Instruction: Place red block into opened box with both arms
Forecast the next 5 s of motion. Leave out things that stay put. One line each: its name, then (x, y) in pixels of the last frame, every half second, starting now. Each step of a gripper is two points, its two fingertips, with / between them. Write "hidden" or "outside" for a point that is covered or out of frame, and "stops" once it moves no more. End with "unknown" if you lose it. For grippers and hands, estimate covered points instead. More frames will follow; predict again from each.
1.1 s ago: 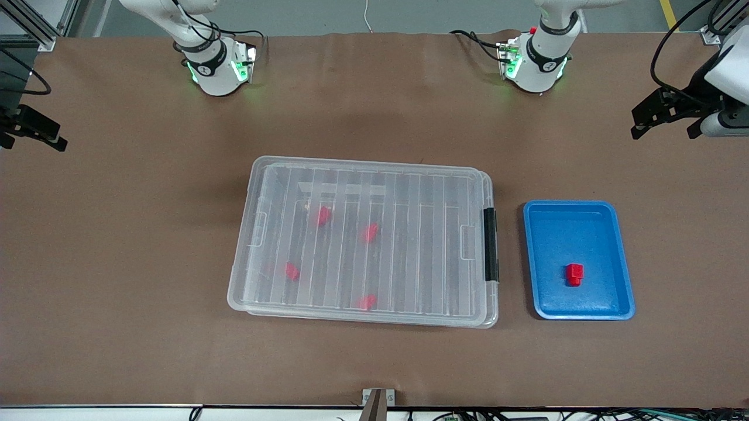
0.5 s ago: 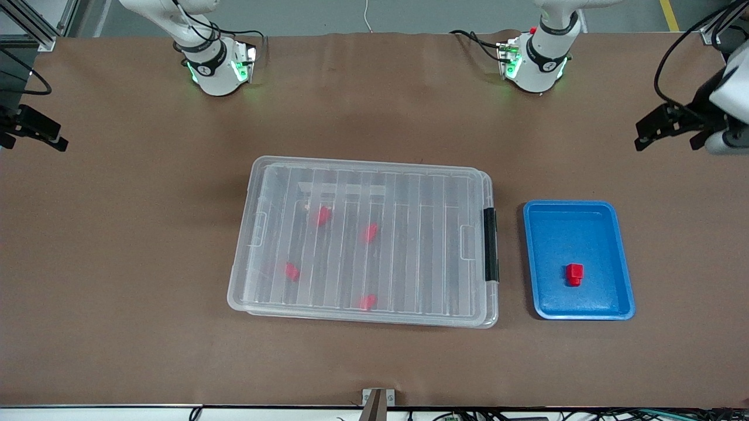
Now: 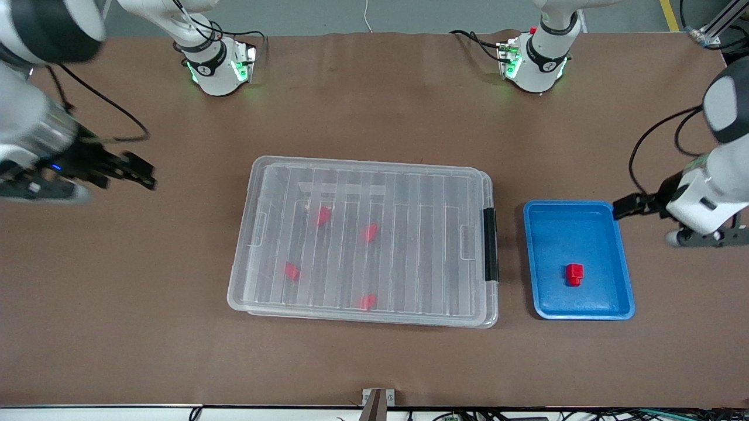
clear plastic box lid: (362, 240) (362, 240) (362, 240) (359, 240) (337, 239) (296, 238) (283, 237) stops
red block: (575, 275) (575, 275) (575, 275) (575, 275) (576, 276) (580, 279) (572, 265) hidden (432, 248) (429, 252) (428, 254)
robot's left gripper: (615, 218)/(657, 216) (582, 261)/(617, 259) (566, 272)/(593, 271) (563, 273)/(583, 272) (566, 274)/(586, 273) (571, 275)/(583, 274) (571, 264)/(585, 263) (474, 228)/(488, 227) (428, 240)/(441, 240) (422, 249)/(434, 250) (418, 251)/(435, 253)
robot's right gripper: (111, 186)/(155, 187) (199, 230)/(237, 229) (215, 237)/(251, 236) (213, 238)/(249, 237) (184, 237)/(220, 239) (146, 235)/(183, 237) (117, 237)/(157, 240) (41, 182)/(90, 189) outside/(45, 136) (8, 138)/(54, 144) (8, 138)/(54, 144)

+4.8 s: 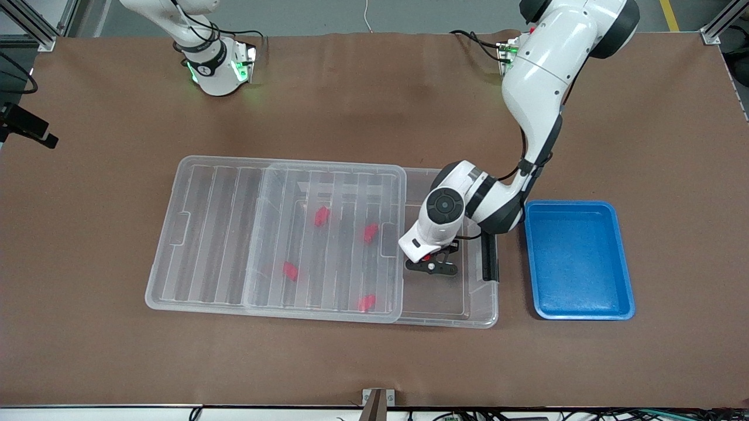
clear plastic box lid: (282, 237) (282, 237) (282, 237) (282, 237) (282, 237) (283, 237) (292, 237) (301, 237) (332, 238) (350, 240) (351, 240)
robot's left gripper: (420, 250)/(434, 252) (414, 254)/(445, 258) (421, 257)/(456, 260) (480, 252)/(522, 250) (572, 221)/(621, 211) (623, 176)/(675, 172) (644, 148)/(694, 145) (644, 144)/(694, 140) (639, 143)/(689, 140) stops
robot's right gripper: (8, 138)/(54, 144) (8, 138)/(54, 144) (8, 138)/(54, 144) (7, 138)/(54, 144) (11, 140)/(56, 144) (91, 204)/(99, 203) (146, 230)/(146, 230) (178, 231)/(178, 231) (211, 230)/(211, 230) (227, 229)/(227, 229) (208, 235)/(220, 231)

